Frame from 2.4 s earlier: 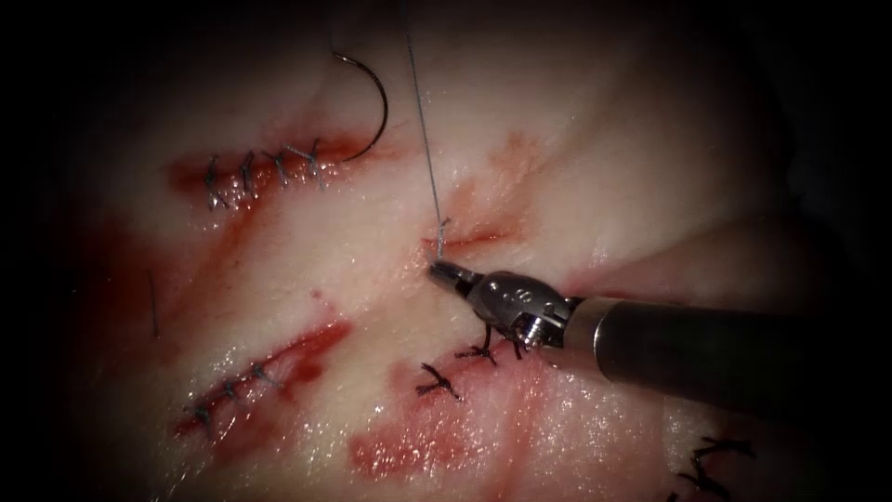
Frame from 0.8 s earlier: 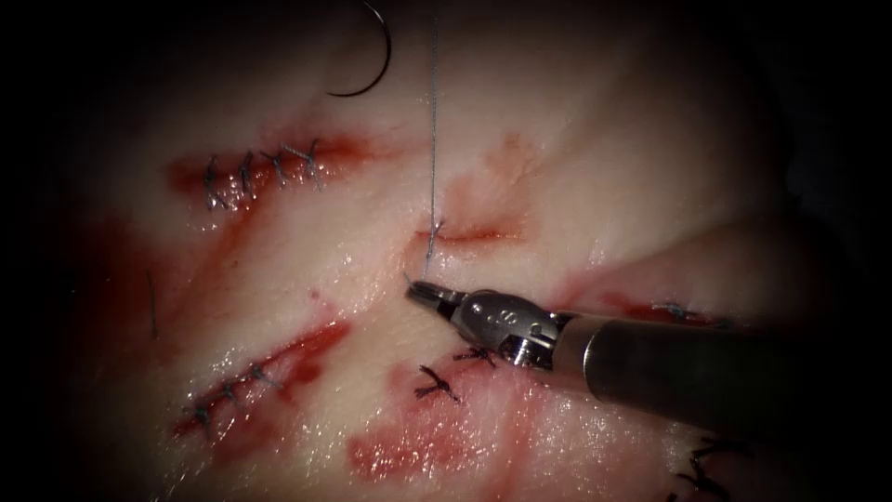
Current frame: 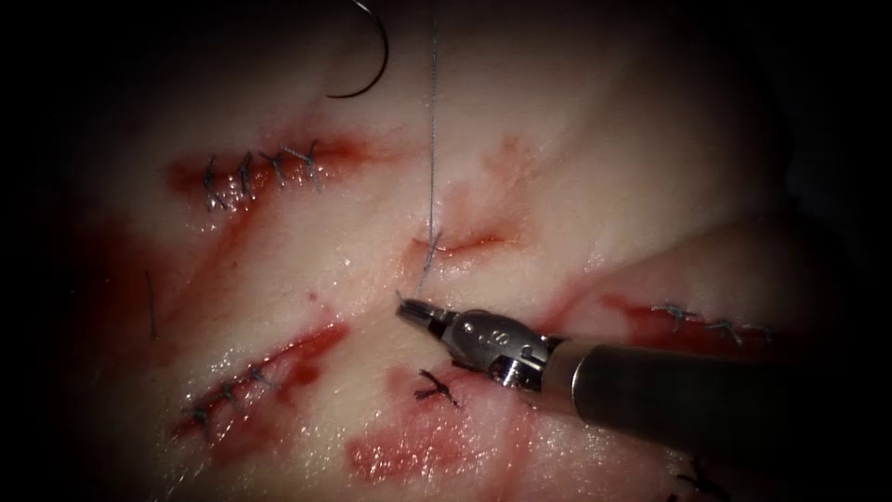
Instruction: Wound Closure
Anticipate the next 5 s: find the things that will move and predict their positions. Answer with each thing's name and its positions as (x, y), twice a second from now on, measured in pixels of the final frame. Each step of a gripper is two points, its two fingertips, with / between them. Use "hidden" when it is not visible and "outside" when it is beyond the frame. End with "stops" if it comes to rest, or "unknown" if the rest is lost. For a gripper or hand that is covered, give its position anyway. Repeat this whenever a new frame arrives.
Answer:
curved suture needle: (369, 53) (355, 73) (332, 112) (324, 120) (329, 106) (335, 92) stops
gray suture thread: (432, 151) (440, 150) (439, 155) (426, 172) (415, 192) (405, 212) (407, 214) (411, 213) (401, 218) (391, 225) (386, 240)
left gripper: outside (399, 0)/(403, 7) (383, 54)/(388, 65) (375, 110)/(380, 122) (380, 142)/(385, 153) (385, 175)/(389, 185) (402, 182)/(405, 192) (406, 186)/(408, 196) (394, 193)/(397, 204) (381, 202)/(384, 214) (372, 228)/(375, 240)
right gripper: (403, 301)/(397, 311) (409, 297)/(392, 333) (435, 268)/(419, 308) (444, 248)/(436, 274) (433, 240)/(430, 258) (422, 232)/(425, 243) (404, 262)/(409, 271) (387, 281)/(409, 312) (380, 290)/(410, 330) (379, 300)/(407, 336) (393, 306)/(400, 314)

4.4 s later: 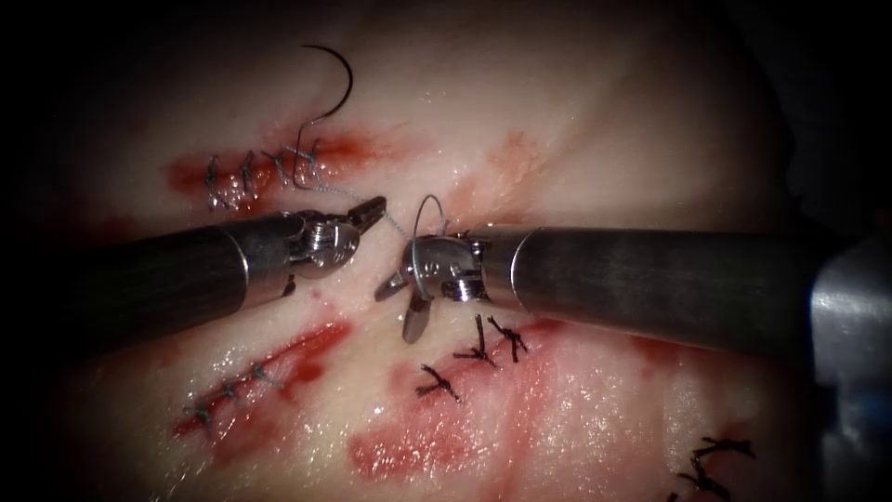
curved suture needle: (334, 82) (334, 82) (338, 116) (342, 149) (324, 201) (295, 242) (272, 271) (269, 260) (276, 232) (284, 223) (289, 205)
gray suture thread: (392, 223) (389, 233) (374, 268) (360, 303) (347, 335) (339, 362) (338, 376) (345, 370) (362, 326) (398, 247) (427, 196)
left gripper: (382, 199)/(385, 211) (379, 215)/(382, 227) (342, 282)/(346, 293) (304, 349)/(310, 359) (262, 408)/(268, 418) (248, 460)/(254, 469) (244, 491)/(251, 499) outside (303, 363)/(307, 376) (379, 226)/(383, 240) (422, 151)/(427, 164)
right gripper: (376, 297)/(410, 340) (389, 312)/(396, 321) (410, 281)/(417, 289) (431, 249)/(438, 257) (438, 219)/(444, 230) (443, 198)/(449, 209) (447, 187)/(452, 197) (450, 169)/(456, 194) (458, 149)/(465, 199) (447, 178)/(449, 213) (411, 213)/(411, 223)

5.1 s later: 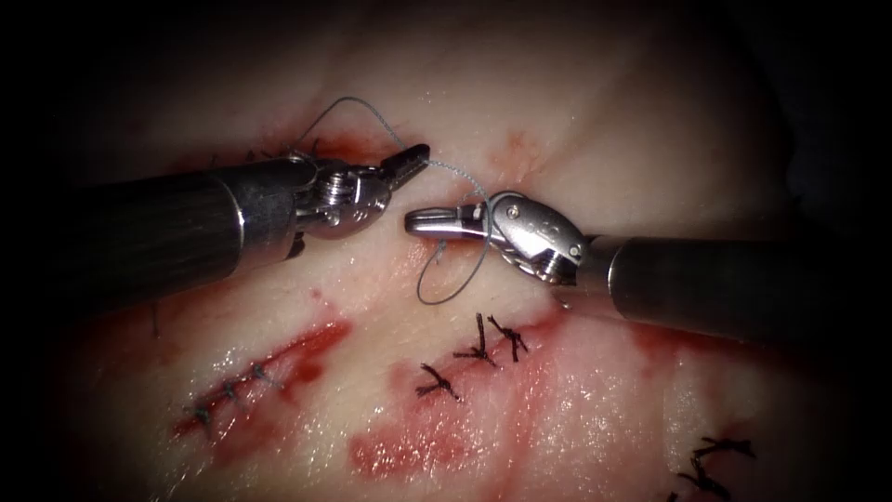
curved suture needle: (286, 202) (286, 210) (285, 221) (285, 228) (286, 229) (286, 229) (286, 229) (283, 229) (277, 205) (277, 178) (304, 160)
gray suture thread: (428, 192) (423, 194) (417, 204) (417, 215) (420, 219) (421, 220) (419, 220) (416, 220) (406, 188) (401, 155) (421, 146)
left gripper: (425, 146)/(429, 159) (427, 190)/(431, 201) (430, 226)/(435, 236) (432, 248)/(436, 257) (432, 254)/(436, 263) (431, 255)/(435, 264) (428, 256)/(433, 266) (421, 254)/(427, 265) (398, 190)/(403, 202) (376, 127)/(382, 138) outside
right gripper: (407, 218)/(407, 227) (410, 190)/(408, 200) (427, 177)/(413, 193) (469, 184)/(445, 199) (483, 192)/(457, 204) (474, 197)/(446, 208) (468, 192)/(442, 203) (459, 185)/(449, 194) (453, 202)/(448, 211) (447, 224)/(443, 232) (438, 241)/(433, 250)

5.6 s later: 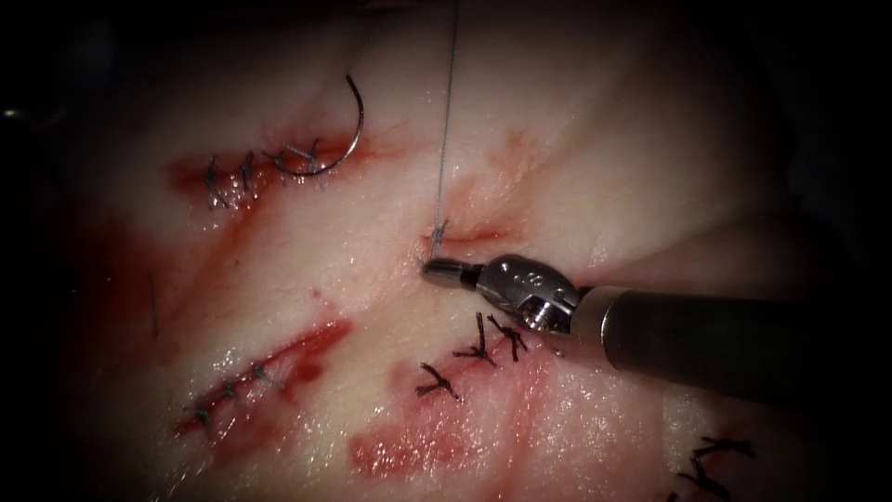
curved suture needle: (336, 139) (380, 114) (389, 100) (383, 98) (383, 98) (383, 98) (384, 98) (385, 98) (386, 99) (382, 98) (378, 100)
gray suture thread: (445, 137) (458, 137) (470, 137) (474, 138) (473, 139) (460, 138) (451, 138) (453, 140) (455, 141) (465, 147) (472, 151)
right gripper: (426, 262)/(422, 272) (416, 302)/(412, 312) (432, 289)/(422, 322) (445, 251)/(432, 303) (442, 248)/(435, 275) (433, 265)/(430, 275) (428, 276)/(425, 286) (428, 281)/(425, 291) (428, 285)/(425, 295) (435, 273)/(426, 305) (464, 236)/(443, 286)

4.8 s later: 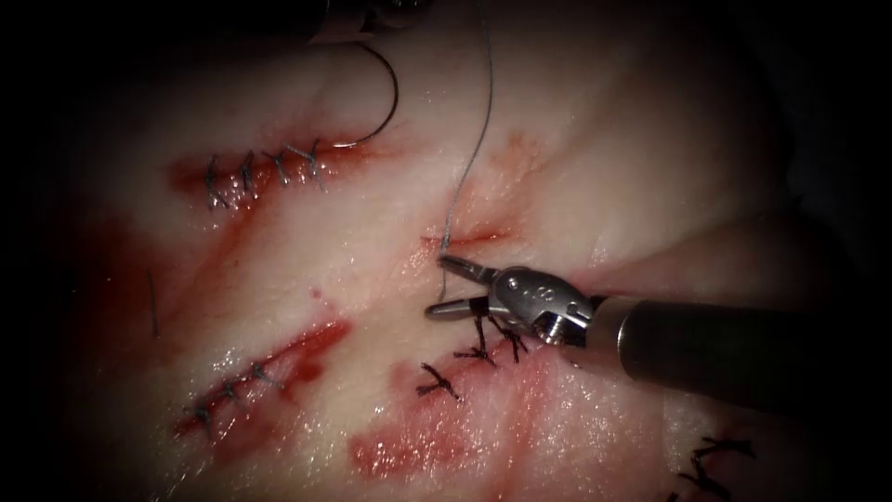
curved suture needle: (379, 98) (375, 103) (372, 110) (369, 115) (368, 120) (367, 125) (372, 128) (395, 127) (406, 127) stops
gray suture thread: (472, 151) (463, 151) (453, 151) (452, 151) (451, 151) (455, 149) (504, 131) (569, 70) (590, 45) (573, 51) (555, 57)
left gripper: outside outside outside outside outside (450, 0)/(457, 2) (452, 0)/(459, 4) outside outside outside (506, 3)/(541, 99)
right gripper: (440, 259)/(426, 312) (464, 214)/(440, 261) (450, 192)/(426, 235) (430, 185)/(408, 228) (415, 182)/(395, 224) (405, 184)/(386, 226) (432, 177)/(415, 221) (587, 154)/(567, 199) (676, 141)/(654, 185) (707, 135)/(683, 178) (737, 130)/(712, 172)

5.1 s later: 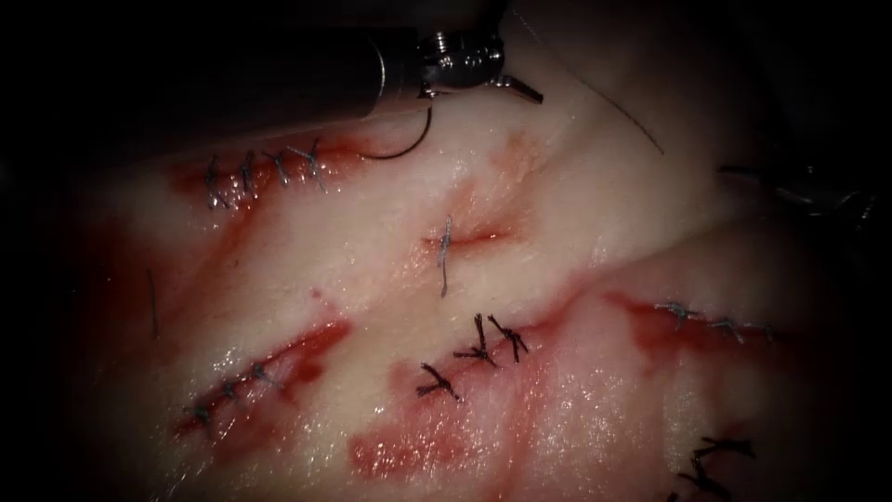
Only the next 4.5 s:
gray suture thread: (551, 59) (565, 47) (571, 42) stops
left gripper: (506, 3)/(541, 99) (435, 79)/(472, 185) (424, 166)/(445, 253) (439, 231)/(441, 300) (448, 256)/(444, 311) (453, 273)/(454, 282) (443, 269)/(443, 278) stops
right gripper: (746, 128)/(719, 170) (713, 120)/(679, 168) (652, 139)/(625, 196) (593, 159)/(576, 221) (571, 166)/(556, 229) (562, 173)/(548, 234) (502, 211)/(502, 268) (443, 230)/(452, 284) (404, 231)/(413, 284) (391, 235)/(401, 287)

